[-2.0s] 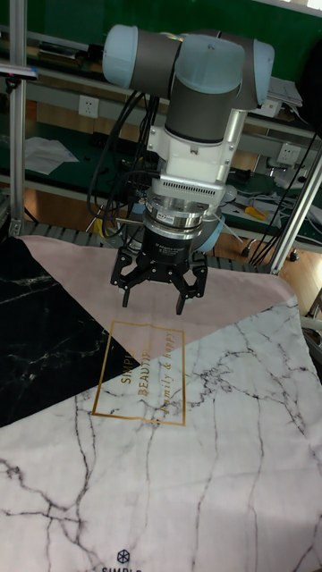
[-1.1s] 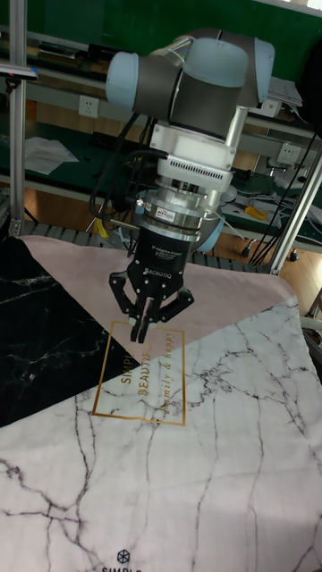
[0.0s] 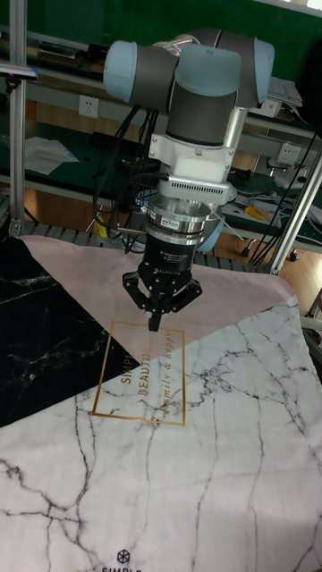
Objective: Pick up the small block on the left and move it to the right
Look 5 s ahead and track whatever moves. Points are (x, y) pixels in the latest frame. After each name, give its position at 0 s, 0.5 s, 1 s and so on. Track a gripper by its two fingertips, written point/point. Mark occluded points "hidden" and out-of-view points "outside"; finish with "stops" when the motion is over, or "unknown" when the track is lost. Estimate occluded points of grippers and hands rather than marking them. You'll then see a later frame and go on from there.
black two-finger gripper: (151, 330)/(155, 331) (152, 338)/(157, 339) (140, 342)/(145, 343) (122, 354)/(127, 355) (96, 369)/(101, 370) (48, 395)/(53, 396) (45, 397)/(50, 397) (23, 419)/(35, 419) (3, 441)/(21, 441) outside outside

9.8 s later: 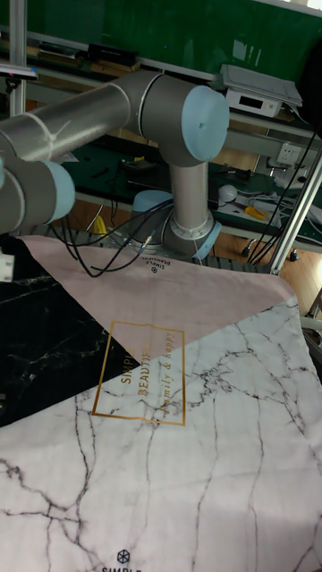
small wooden block: hidden hidden hidden (117, 455) (122, 454) (151, 458) (179, 462) (208, 472) (237, 481) (254, 489) (249, 499)
black two-finger gripper: outside outside outside (104, 460)/(130, 460) (109, 459)/(134, 459) (138, 464)/(163, 463) (168, 468)/(191, 467) (197, 476)/(220, 477) (226, 485)/(250, 487) (242, 492)/(266, 495) (238, 502)/(262, 505)

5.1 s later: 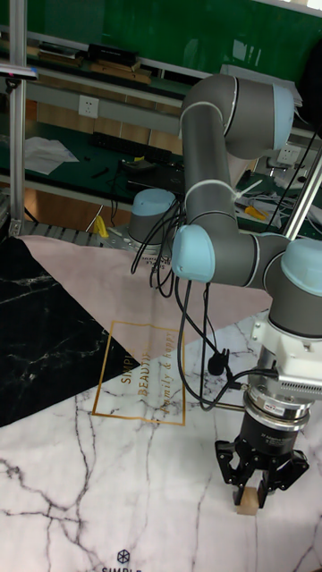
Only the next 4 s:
small wooden block: (248, 501) (246, 503) (243, 505) (241, 505) (239, 506) stops
black two-finger gripper: (237, 504)/(261, 507) (235, 506)/(259, 509) (233, 509)/(257, 511) (229, 503)/(265, 505) (224, 498)/(272, 499) (216, 498)/(262, 499) (204, 505)/(224, 506) (189, 513)/(194, 514) (169, 521)/(175, 522)

